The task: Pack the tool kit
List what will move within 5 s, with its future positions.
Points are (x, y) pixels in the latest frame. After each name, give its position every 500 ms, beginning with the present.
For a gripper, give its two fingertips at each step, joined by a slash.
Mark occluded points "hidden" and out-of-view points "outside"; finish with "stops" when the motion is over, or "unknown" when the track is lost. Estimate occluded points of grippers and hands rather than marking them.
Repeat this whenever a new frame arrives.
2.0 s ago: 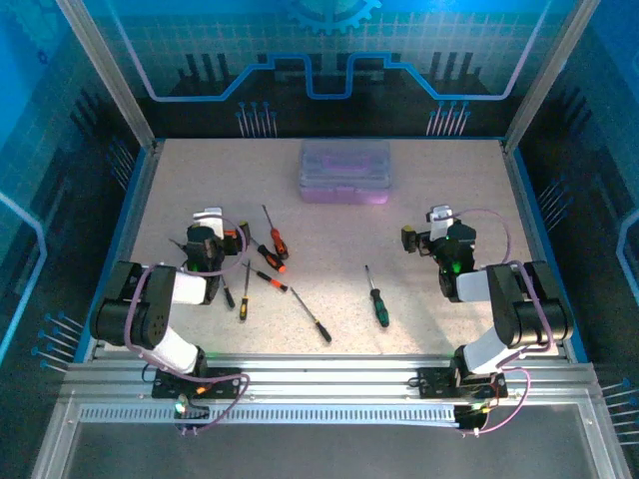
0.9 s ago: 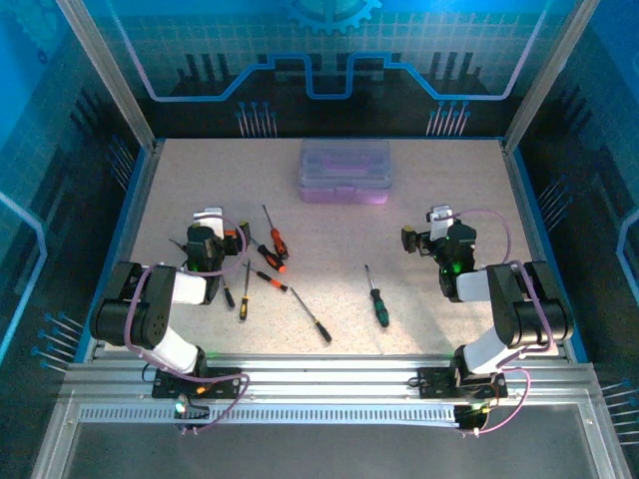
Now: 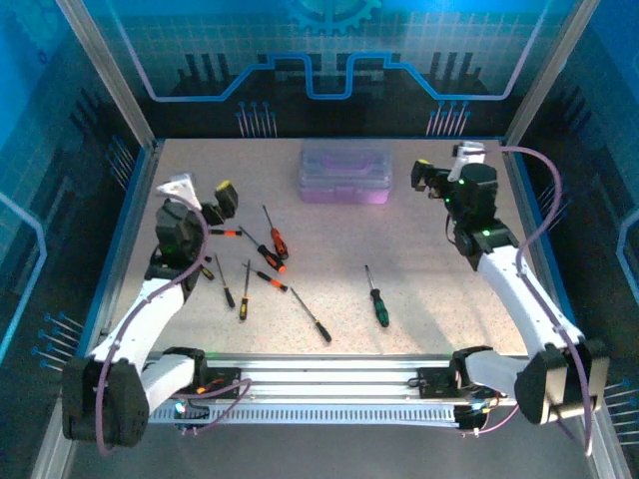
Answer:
purple toolbox with clear lid: (344, 172) (344, 172) (344, 172) (345, 172) (347, 173) (349, 173) (352, 180) (357, 190) (372, 204) (373, 207) (358, 202)
robot's left gripper: (190, 190)/(225, 183) (217, 191)/(241, 175) (281, 161)/(305, 153) (302, 178)/(323, 173) (312, 225)/(335, 222) (291, 154)/(324, 151) (299, 171)/(325, 169) (309, 195)/(334, 190) (333, 215)/(362, 212) (328, 160)/(361, 165) (330, 181)/(359, 187)
robot's right gripper: (423, 163)/(461, 168) (410, 223)/(435, 232) (409, 233)/(437, 239) (408, 233)/(435, 240) (408, 230)/(435, 238) (403, 223)/(435, 231) (404, 220)/(437, 228) (400, 213)/(430, 221) (396, 205)/(425, 213) (400, 208)/(422, 218) (384, 191)/(403, 200)

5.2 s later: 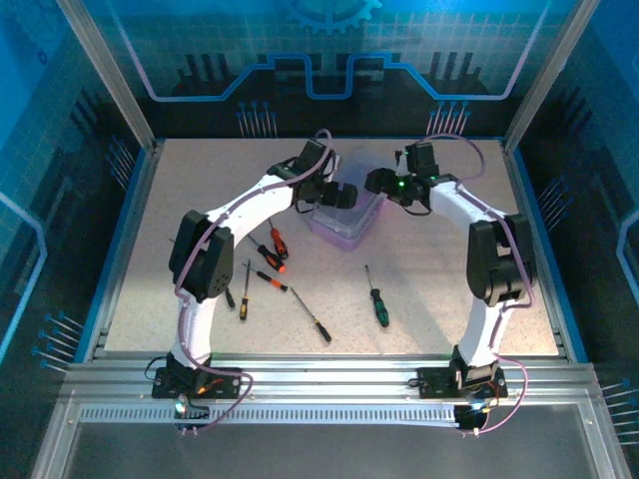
purple toolbox with clear lid: (352, 200) (341, 207) (340, 217) (338, 219) (338, 219) (337, 219) (334, 218) (332, 217) stops
robot's left gripper: (320, 193)/(350, 199) (314, 210)/(344, 211) (305, 215)/(339, 215) (297, 208)/(331, 208) (305, 208)/(339, 209) (309, 216)/(339, 217) (309, 215)/(334, 216) (305, 212)/(327, 212) stops
robot's right gripper: (368, 185)/(386, 193) (354, 184)/(370, 192) (350, 197)/(368, 205) (364, 194)/(389, 201) (376, 223)/(399, 231) (373, 229)/(393, 237) (367, 225)/(382, 234) (360, 217)/(370, 229) (355, 212)/(361, 224) (354, 208)/(359, 220) (358, 206)/(359, 220)

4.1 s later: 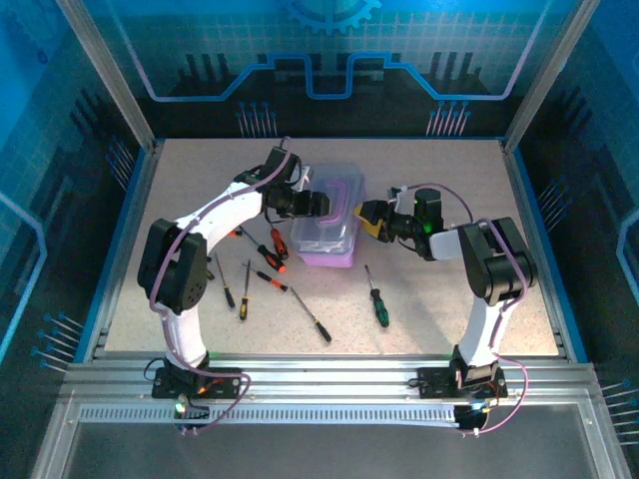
purple toolbox with clear lid: (329, 215) (330, 214) (331, 214) (333, 214) (334, 214) (334, 214) (334, 213) (334, 211) (334, 209) (342, 205) (357, 201)
robot's left gripper: (304, 212)/(325, 212) (303, 212)/(324, 211) (304, 213)/(326, 212) (308, 213)/(331, 213) (309, 212)/(332, 213) (310, 210)/(332, 212) (309, 209)/(331, 211) (308, 210)/(331, 211) (306, 206)/(330, 208) (311, 203)/(335, 205) (331, 197)/(354, 196)
robot's right gripper: (354, 212)/(361, 223) (355, 207)/(359, 220) (359, 206)/(360, 220) (367, 204)/(367, 219) (379, 193)/(378, 204) (366, 211)/(370, 223) (362, 211)/(362, 224) (364, 205)/(364, 219) (380, 174)/(377, 183) (394, 192)/(400, 201) (396, 208)/(407, 219)

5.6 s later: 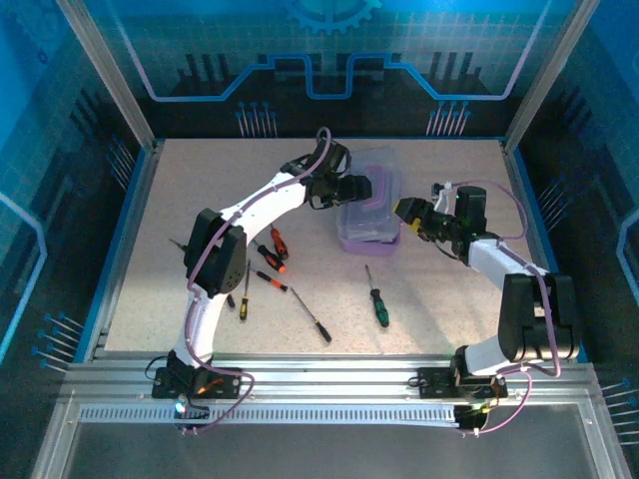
robot's left gripper: (345, 200)/(367, 196) (349, 205)/(372, 198) (337, 209)/(364, 200) (307, 210)/(332, 197) (301, 213)/(325, 198) (290, 218)/(315, 203) (290, 221)/(315, 206) (289, 223)/(314, 209) (288, 226)/(314, 211) (286, 223)/(312, 209) (285, 227)/(312, 214)
robot's right gripper: (393, 208)/(403, 219) (390, 202)/(399, 213) (383, 193)/(392, 203) (366, 192)/(377, 200) (352, 192)/(366, 196) (341, 195)/(357, 197) (331, 196)/(347, 198) (333, 199)/(351, 198) (344, 194)/(363, 193) (374, 179)/(390, 181) (347, 203)/(364, 203)

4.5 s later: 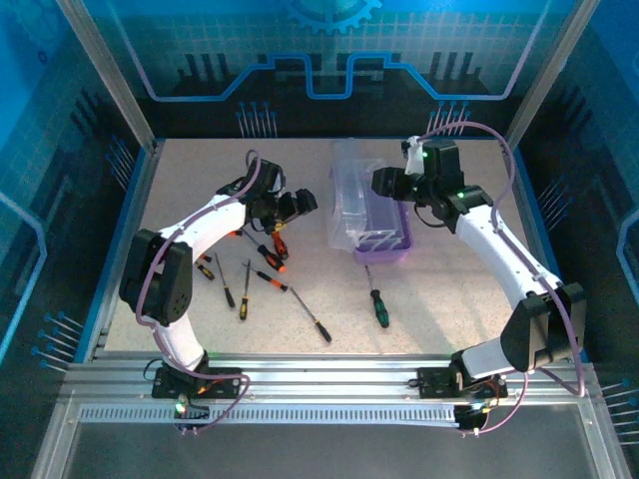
purple toolbox with clear lid: (369, 204) (366, 204) (363, 204) (361, 205) (360, 205) (360, 204) (363, 204) (362, 205) (361, 206) (359, 208) (354, 200)
robot's left gripper: (286, 223)/(312, 209) (285, 227)/(312, 214) (285, 228)/(312, 215) (283, 228)/(311, 216) (281, 230)/(309, 218) (275, 227)/(304, 215) (273, 229)/(301, 216) (267, 230)/(297, 218) (263, 224)/(292, 214) (261, 217)/(291, 208) (236, 201)/(270, 189)
robot's right gripper: (374, 179)/(389, 181) (347, 203)/(364, 203) (362, 195)/(380, 195) (411, 201)/(429, 206) (404, 220)/(418, 224) (408, 224)/(411, 225) (416, 226)/(418, 227) (417, 226)/(419, 227) (418, 226)/(420, 227) (416, 224)/(418, 225) (404, 212)/(405, 213)

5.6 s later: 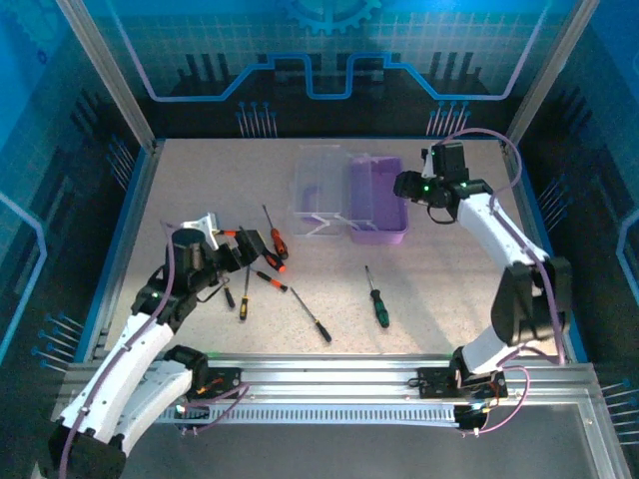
green-handled screwdriver: (377, 300) (377, 300) (377, 300) (377, 300) (378, 300) (377, 293) (373, 252) (380, 206) (379, 191) stops
robot's left gripper: (232, 248)/(259, 237) (244, 262)/(265, 248) (247, 264)/(262, 248) (248, 263)/(262, 246) (245, 262)/(260, 243) (237, 263)/(253, 244) (239, 284)/(252, 261) (240, 281)/(251, 258) (241, 282)/(251, 258) (240, 281)/(251, 256) (241, 277)/(252, 252)
robot's right gripper: (399, 186)/(415, 191) (393, 254)/(415, 254) (384, 282)/(405, 277) (373, 297)/(390, 293) (376, 307)/(387, 304) (376, 303)/(384, 301) (369, 253)/(377, 251) (381, 204)/(389, 203) (377, 190)/(384, 190) (372, 195)/(379, 195) (370, 197)/(381, 198)

